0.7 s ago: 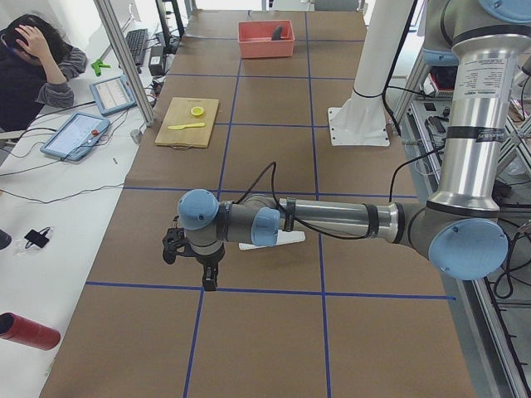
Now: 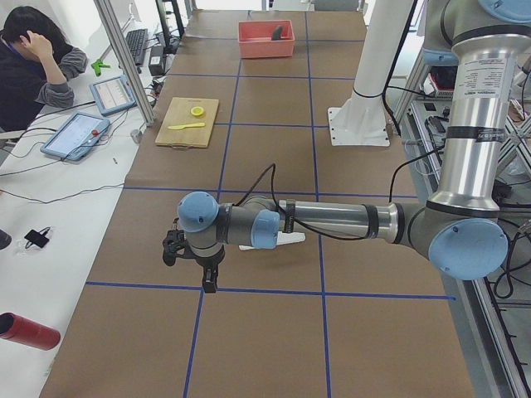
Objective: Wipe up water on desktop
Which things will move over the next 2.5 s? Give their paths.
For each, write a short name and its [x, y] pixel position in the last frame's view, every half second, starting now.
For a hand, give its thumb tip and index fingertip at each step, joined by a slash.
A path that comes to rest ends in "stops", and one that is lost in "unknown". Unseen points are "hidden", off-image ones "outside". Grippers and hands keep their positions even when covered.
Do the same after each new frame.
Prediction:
human hand: [19, 45]/[21, 36] [29, 47]/[26, 38] [33, 42]/[28, 31] [30, 38]/[26, 26] [23, 38]/[24, 29] [17, 37]/[22, 32]

